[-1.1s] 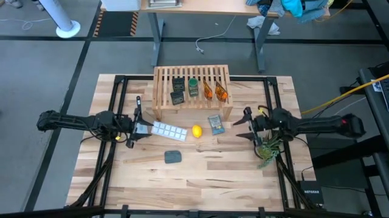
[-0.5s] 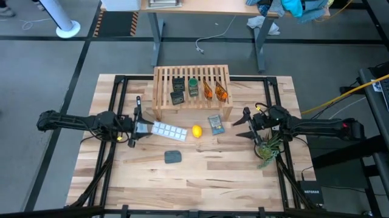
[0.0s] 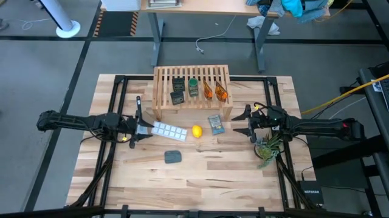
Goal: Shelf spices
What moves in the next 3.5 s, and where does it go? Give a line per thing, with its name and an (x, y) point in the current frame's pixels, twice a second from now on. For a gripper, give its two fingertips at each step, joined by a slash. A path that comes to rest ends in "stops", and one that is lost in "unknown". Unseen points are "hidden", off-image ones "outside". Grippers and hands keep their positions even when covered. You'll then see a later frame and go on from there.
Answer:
robot's right gripper: (233, 130)/(232, 120) (233, 130)/(232, 120) (236, 130)/(235, 121) (240, 129)/(238, 119) (242, 128)/(240, 118) stops

